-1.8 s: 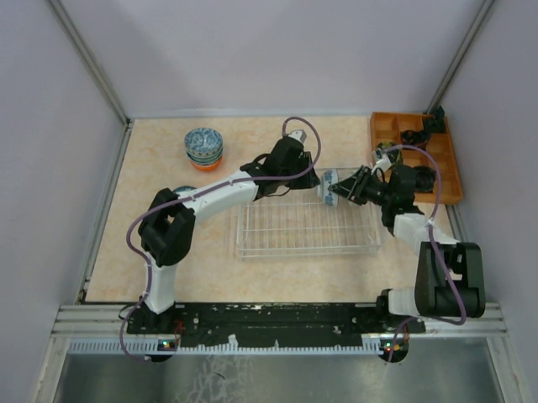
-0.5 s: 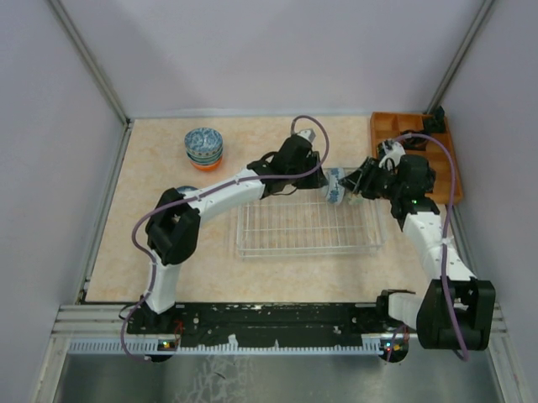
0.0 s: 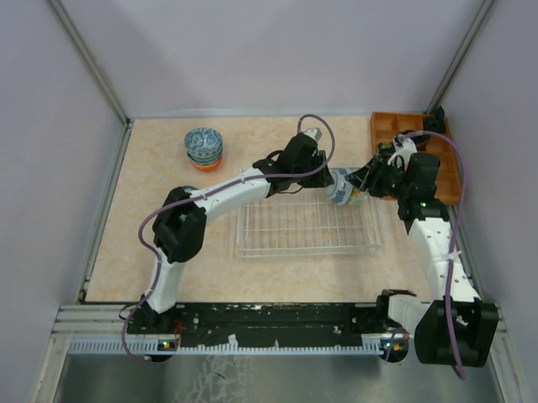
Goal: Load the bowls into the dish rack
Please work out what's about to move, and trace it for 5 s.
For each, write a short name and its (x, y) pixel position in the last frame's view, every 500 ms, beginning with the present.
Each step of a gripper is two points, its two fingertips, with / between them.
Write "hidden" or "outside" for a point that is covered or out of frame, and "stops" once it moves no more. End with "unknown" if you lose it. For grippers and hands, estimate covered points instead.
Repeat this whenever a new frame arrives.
robot's left gripper: (326, 182)/(333, 182) (330, 179)/(338, 179) (328, 178)/(341, 178) (320, 167)/(337, 167) (300, 176)/(317, 175) (272, 169)/(291, 168) (228, 179)/(253, 175) (207, 183)/(234, 176) (184, 176)/(207, 162) (178, 166)/(193, 148) (185, 153)/(192, 144)
robot's right gripper: (348, 176)/(357, 179) (352, 177)/(362, 180) (353, 177)/(363, 180) (352, 177)/(364, 181) (351, 177)/(364, 181) (348, 176)/(369, 183) (348, 183)/(369, 189) (324, 185)/(345, 187) (274, 172)/(293, 169) (278, 161)/(291, 157) (281, 168)/(294, 164)

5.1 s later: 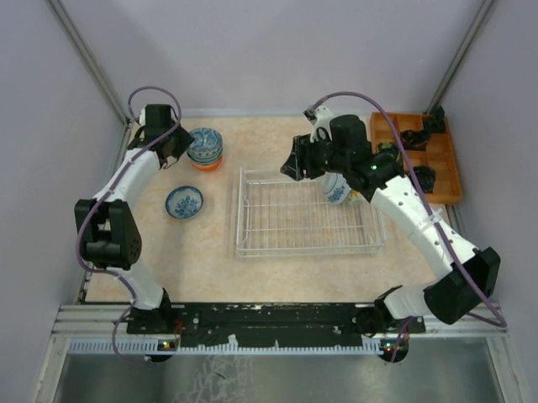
blue and white floral bowl: (184, 202) (184, 202) (184, 202) (184, 202) (184, 202) hidden hidden hidden (186, 198) (178, 179) (276, 155)
robot's left gripper: (185, 147)/(191, 139) (174, 173)/(187, 158) (163, 200)/(176, 186) (154, 227)/(171, 209) (136, 197)/(153, 176) (132, 173)/(147, 157) (132, 169)/(147, 156) (133, 169)/(147, 156) (132, 169)/(147, 156) (120, 165)/(135, 154) (148, 158)/(162, 147)
robot's right gripper: (281, 169)/(294, 165) (281, 176)/(293, 171) (273, 189)/(285, 183) (252, 204)/(263, 197) (199, 210)/(208, 201) (179, 222)/(188, 212) (175, 225)/(183, 215) (179, 225)/(184, 218) (176, 215)/(176, 215) (166, 208)/(167, 208) (263, 156)/(263, 156)

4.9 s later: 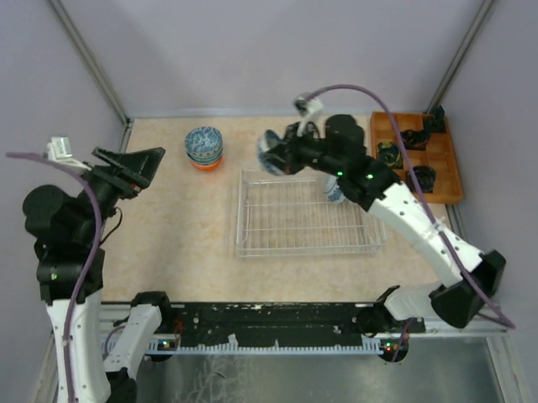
blue and white floral bowl: (272, 153) (300, 172) (296, 187) (298, 189) (300, 191) (299, 189) (298, 188) (299, 187) (299, 187) (301, 187) (308, 187)
robot's left gripper: (147, 158)/(161, 148) (228, 173)/(245, 166) (257, 180)/(274, 176) (263, 186)/(276, 182) (271, 192)/(282, 189) (272, 191)/(283, 188) (274, 190)/(285, 188) (278, 191)/(288, 189) (284, 186)/(292, 184) (291, 185)/(299, 184) (300, 182)/(308, 181)
robot's right gripper: (261, 157)/(261, 157) (297, 166)/(297, 166) (294, 179)/(294, 179) (296, 179)/(296, 179) (298, 182)/(298, 182) (298, 180)/(298, 180) (298, 179)/(298, 179) (298, 178)/(298, 179) (299, 180)/(302, 182) (305, 182)/(310, 184) (313, 182)/(318, 185)

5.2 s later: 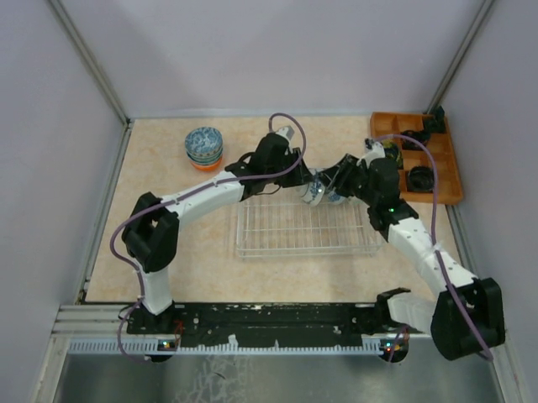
blue patterned bowl with dotted exterior: (203, 144) (203, 144) hidden hidden (203, 144) (203, 144) (205, 143) (208, 141) (211, 136) (219, 133) (230, 154)
robot's left gripper: (305, 180)/(313, 179) (311, 176)/(320, 174) (299, 168)/(317, 166) (241, 152)/(264, 145) (181, 134)/(204, 118) (184, 152)/(200, 140) (194, 154)/(201, 149) (196, 150)/(196, 150) (196, 142)/(196, 142) (200, 133)/(200, 133) (210, 169)/(210, 169)
robot's right gripper: (318, 174)/(325, 176) (334, 168)/(343, 172) (331, 168)/(344, 172) (330, 175)/(351, 177) (331, 174)/(350, 172) (313, 182)/(329, 179) (304, 184)/(320, 181) (303, 188)/(318, 184) (302, 187)/(317, 183) (288, 195)/(305, 189) (241, 212)/(255, 192)

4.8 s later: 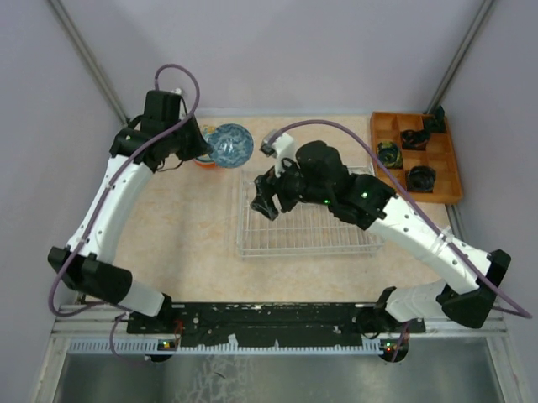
blue patterned bowl with dotted exterior: (230, 145) (229, 172) (228, 192) (232, 199) (252, 194) (283, 180) (274, 191) stops
robot's left gripper: (210, 149)/(210, 149) (206, 191)/(206, 191) (209, 196)/(209, 196) (209, 201)/(209, 201) (206, 154)/(221, 151) (222, 165)/(234, 162) (234, 171)/(245, 168) (242, 182)/(246, 181) (250, 191)/(250, 191) (251, 193)/(251, 193) (254, 194)/(254, 194)
robot's right gripper: (252, 205)/(268, 188) (228, 228)/(237, 206) (216, 229)/(222, 210) (218, 221)/(218, 220) (240, 206)/(240, 205) (266, 185)/(266, 185) (263, 186)/(263, 187) (263, 178)/(264, 178) (264, 180)/(264, 180) (265, 180)/(265, 180) (268, 182)/(269, 182)

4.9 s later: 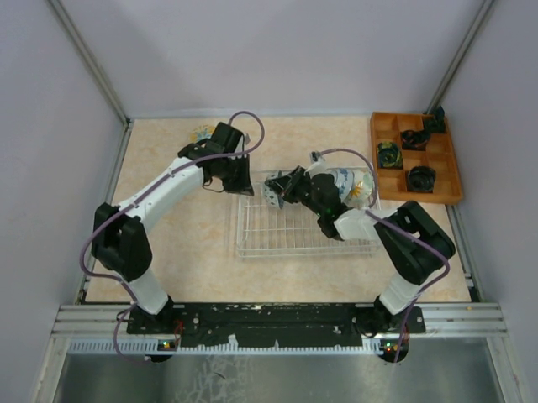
robot's left gripper: (253, 194)/(253, 194) (255, 194)/(255, 194) (267, 196)/(267, 196) (272, 197)/(272, 197) (265, 197)/(265, 197) (259, 195)/(259, 195) (253, 198)/(253, 198) (258, 193)/(258, 193) (259, 192)/(259, 192) (264, 189)/(264, 189) (266, 189)/(266, 189)
robot's right gripper: (268, 181)/(268, 181) (271, 182)/(272, 183) (283, 184)/(286, 185) (282, 184)/(283, 184) (273, 180)/(274, 180) (271, 179)/(272, 179) (270, 177)/(271, 177) (270, 178)/(272, 179) (271, 177)/(276, 181) (275, 178)/(281, 181) (286, 180)/(295, 185)

